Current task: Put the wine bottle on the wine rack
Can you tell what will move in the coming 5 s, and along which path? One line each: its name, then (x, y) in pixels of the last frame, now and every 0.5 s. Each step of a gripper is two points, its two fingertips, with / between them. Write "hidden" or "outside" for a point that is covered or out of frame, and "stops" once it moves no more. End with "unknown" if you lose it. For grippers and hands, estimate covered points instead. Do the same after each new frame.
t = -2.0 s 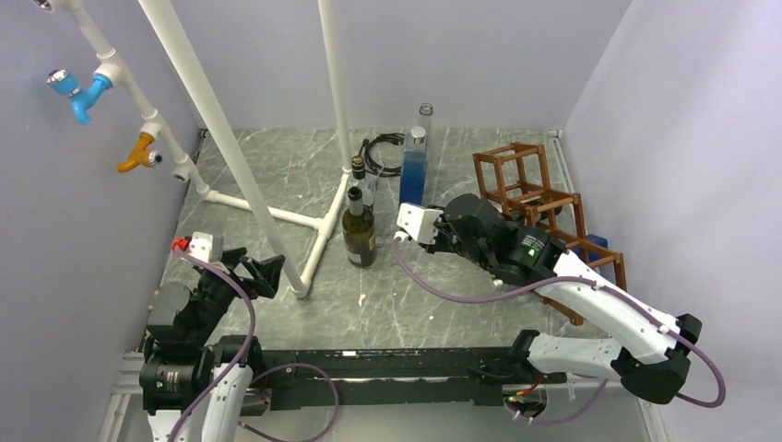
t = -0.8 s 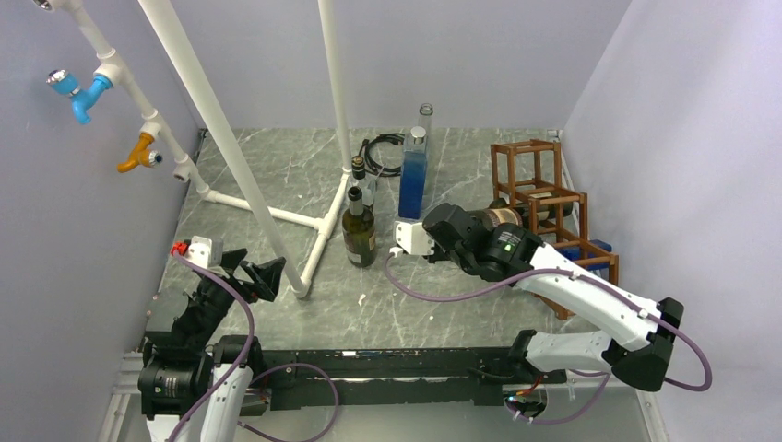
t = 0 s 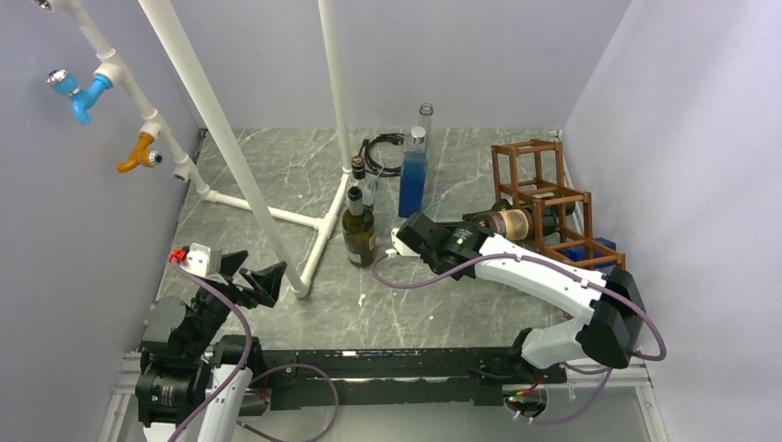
dark wine bottle with tan label: (508, 225) (519, 223) (525, 222) (531, 222) stops
robot's right gripper: (464, 235)/(464, 225) (477, 230)/(477, 220) (484, 234)/(482, 224) (491, 229)/(491, 219) (498, 230)/(497, 220) (499, 241)/(497, 206) (482, 256)/(481, 220) (458, 266)/(467, 229) (417, 269)/(441, 234) (371, 258)/(401, 229) (346, 225)/(384, 208)

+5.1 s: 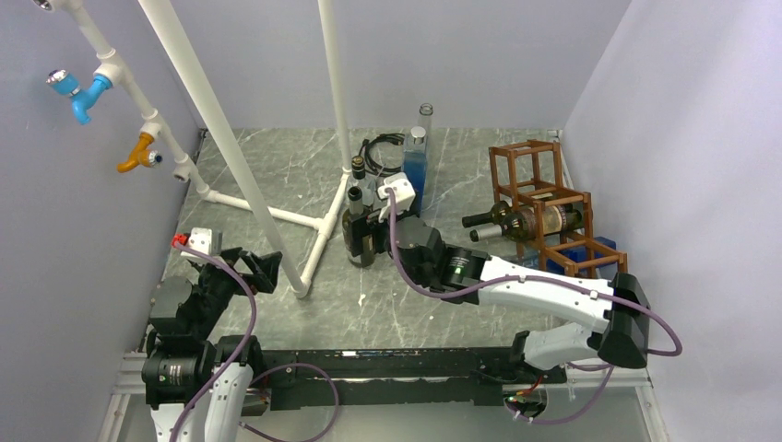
olive green wine bottle: (358, 232) (358, 232) (357, 232) (353, 233) (384, 246) (410, 231) (432, 197) (452, 171) (466, 167) (470, 172) (472, 178)
robot's right gripper: (346, 223)/(384, 207) (336, 211)/(368, 200) (337, 212)/(362, 204) (341, 208)/(352, 204) (375, 228)/(385, 221) (397, 213)/(408, 205) (406, 179)/(417, 170) (435, 154)/(447, 146) (433, 158)/(440, 149) (435, 169)/(440, 159) (439, 183)/(441, 173)

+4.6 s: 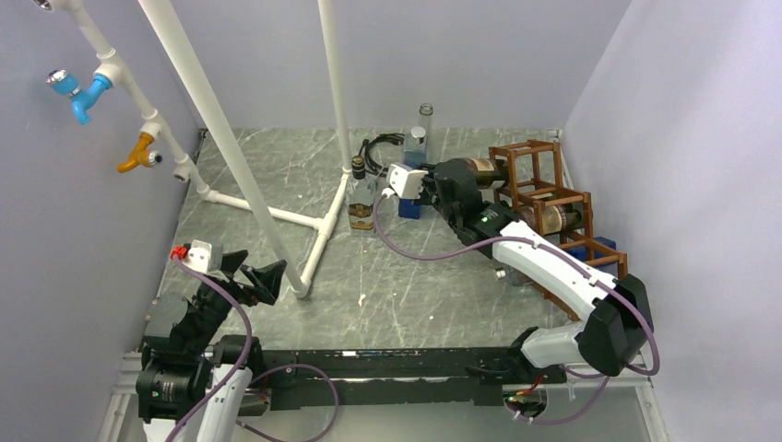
dark wine bottle with tan label: (534, 222) (534, 222) (534, 222) (547, 233) stops
olive green wine bottle: (470, 175) (473, 179) (478, 183) (484, 191) (488, 193) (495, 189) (502, 187) stops
robot's right gripper: (436, 174)/(440, 164) (441, 186)/(442, 176) (446, 195)/(446, 185) (451, 203)/(453, 192) (454, 210)/(452, 200) (464, 204)/(462, 195) (471, 199)/(470, 190) (477, 197)/(476, 187) (476, 209)/(471, 183) (447, 231)/(449, 199) (396, 254)/(424, 225)

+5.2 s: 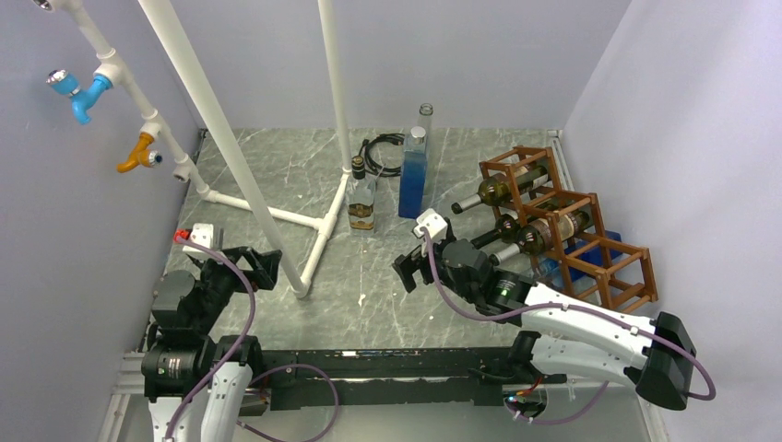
tall blue square bottle: (413, 175) (413, 175) (413, 175) (413, 175) (413, 175) (412, 175) (411, 173) (408, 178) (413, 188) (431, 197) (465, 187)
robot's right gripper: (394, 263)/(423, 239) (408, 232)/(444, 217) (406, 136)/(447, 130) (404, 136)/(445, 133) (404, 145)/(442, 149) (406, 144)/(443, 149) (401, 150)/(426, 151) (399, 162)/(423, 159) (405, 173)/(430, 167) (419, 180)/(444, 170) (461, 173)/(490, 160)

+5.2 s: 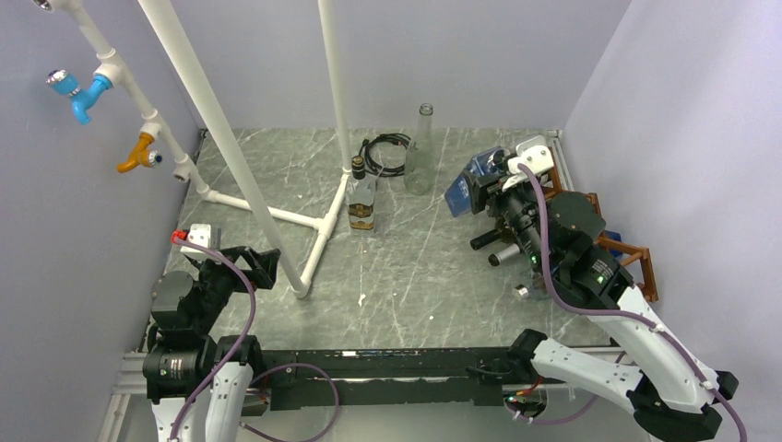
tall blue square bottle: (478, 182) hidden (557, 138) (550, 163) (547, 177) (542, 187) stops
robot's right gripper: (467, 168)/(497, 155) (490, 134)/(524, 120) (525, 121)/(556, 107) (513, 158)/(532, 140) (517, 176)/(532, 158) (512, 198)/(518, 175) (512, 209)/(512, 186) (513, 216)/(512, 190) (515, 225)/(518, 191) (505, 224)/(519, 189) (464, 216)/(495, 185)

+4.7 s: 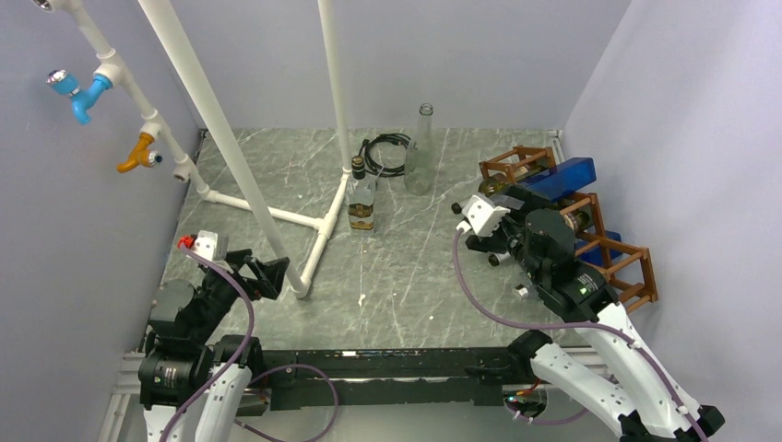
clear liquor bottle with gold label: (360, 198) (360, 198) (360, 198) (360, 198) (360, 198) (360, 198) (359, 205) (377, 211) (411, 202) (468, 198) (525, 193)
robot's right gripper: (489, 220)/(514, 185) (437, 214)/(468, 185) (399, 195)/(428, 185) (361, 180)/(388, 168) (332, 176)/(361, 162) (336, 175)/(356, 166) (344, 173)/(353, 169) (364, 188)/(373, 183) (389, 170)/(400, 162) (426, 181)/(435, 169) (475, 178)/(486, 165)

